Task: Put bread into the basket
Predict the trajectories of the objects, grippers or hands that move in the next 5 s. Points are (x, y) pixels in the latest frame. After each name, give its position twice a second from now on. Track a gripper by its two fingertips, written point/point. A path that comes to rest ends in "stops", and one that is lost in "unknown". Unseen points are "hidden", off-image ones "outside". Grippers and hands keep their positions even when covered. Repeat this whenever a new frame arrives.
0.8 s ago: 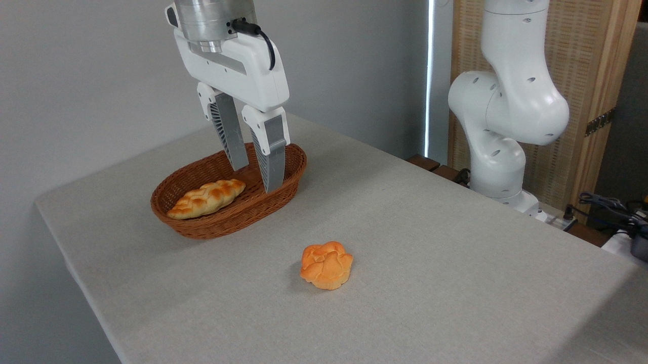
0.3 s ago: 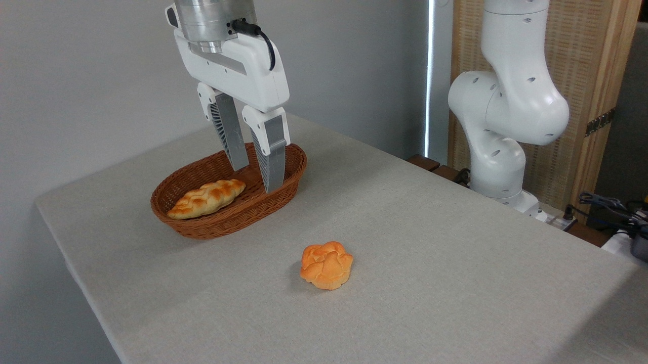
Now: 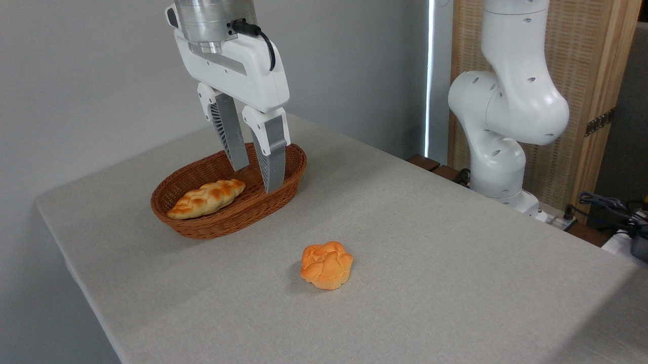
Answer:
robot gripper: (240, 169)/(273, 191) (248, 166)/(281, 187) (252, 168)/(286, 189) (265, 173)/(298, 194) (282, 190)/(316, 210) (302, 219)/(335, 238) (311, 239)/(340, 259) (315, 252)/(340, 272) (313, 260)/(337, 279) (316, 262)/(334, 278) (311, 259)/(327, 274)

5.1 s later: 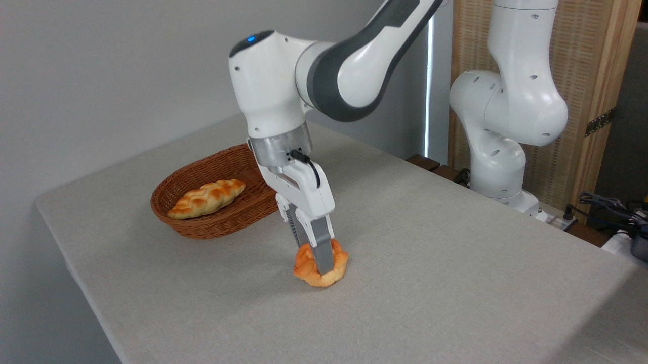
round orange bread roll: (320, 263) (272, 191) (245, 146) (251, 168) stops
robot gripper: (310, 258)/(326, 273) (262, 186)/(277, 198) (236, 143)/(250, 154) (243, 158)/(256, 167) (236, 157)/(251, 170) (215, 144)/(239, 164) (232, 149)/(261, 174) (236, 156)/(265, 181) (234, 161)/(262, 187) (238, 165)/(267, 189) (241, 168)/(271, 191)

